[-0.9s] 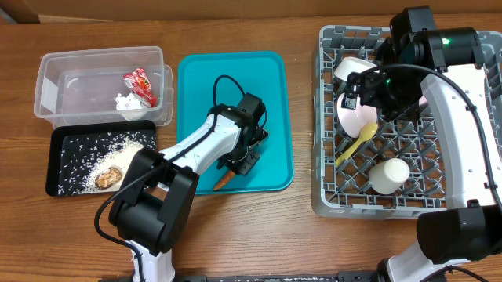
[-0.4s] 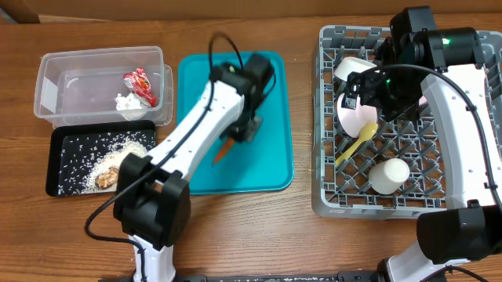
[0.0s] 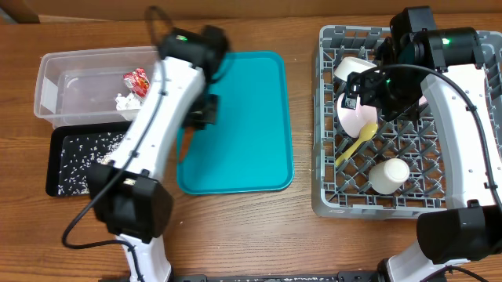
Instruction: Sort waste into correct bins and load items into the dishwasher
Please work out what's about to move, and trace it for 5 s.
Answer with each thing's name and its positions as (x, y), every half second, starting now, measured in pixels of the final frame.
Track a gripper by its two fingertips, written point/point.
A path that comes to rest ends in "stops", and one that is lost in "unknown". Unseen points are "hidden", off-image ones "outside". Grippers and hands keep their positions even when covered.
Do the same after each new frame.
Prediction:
orange carrot: (187, 139) (126, 150) (140, 161) (146, 156) stops
robot's left gripper: (183, 128)/(191, 129) (117, 139)/(124, 136) (120, 154)/(140, 142) (110, 141)/(133, 127) (121, 109)/(159, 90) (122, 105)/(160, 86) stops
robot's right gripper: (346, 113)/(388, 118) (346, 113)/(388, 118) (346, 114)/(388, 119) (345, 112)/(388, 116) (367, 103)/(417, 107) (407, 130)/(465, 133) (414, 133)/(474, 140) (417, 115)/(474, 121) (392, 135)/(437, 138) (381, 151)/(423, 153) (373, 157)/(413, 160)

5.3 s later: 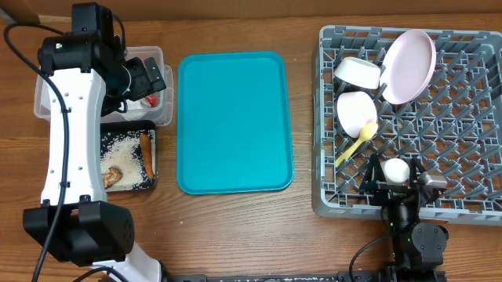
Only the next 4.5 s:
robot's left gripper: (122, 105)/(160, 86) (111, 109)/(152, 91) (75, 89)/(133, 84) (117, 141)/(165, 142) (134, 161)/(177, 162) (136, 166)/(178, 166) stops

